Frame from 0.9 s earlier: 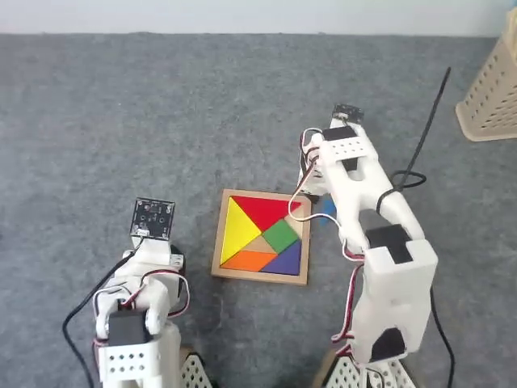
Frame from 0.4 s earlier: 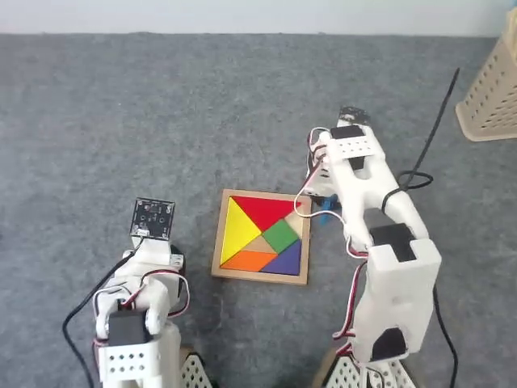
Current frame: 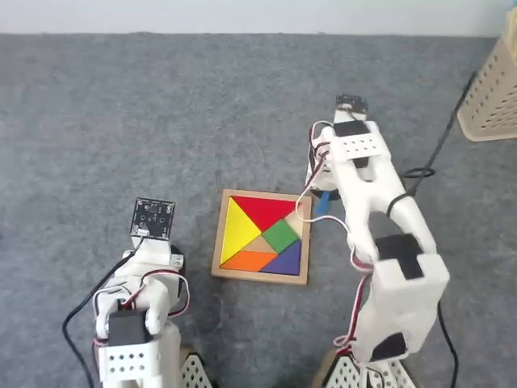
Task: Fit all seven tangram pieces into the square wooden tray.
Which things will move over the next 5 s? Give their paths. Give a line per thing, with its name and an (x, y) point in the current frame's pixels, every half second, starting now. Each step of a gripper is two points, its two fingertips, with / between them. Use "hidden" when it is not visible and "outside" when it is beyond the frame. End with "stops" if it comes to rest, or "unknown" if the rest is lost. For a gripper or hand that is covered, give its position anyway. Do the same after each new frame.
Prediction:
small blue triangle: (323, 200) (300, 217) (301, 219) (299, 219) stops
right gripper: (332, 197)/(317, 196) (308, 211)/(293, 214) (309, 213)/(294, 215) (304, 211)/(289, 214) (299, 210)/(283, 214) (299, 206)/(283, 210) (320, 191)/(308, 193) (336, 179)/(327, 179) (337, 180)/(331, 180) (341, 198)/(336, 199) (343, 220)/(338, 221)

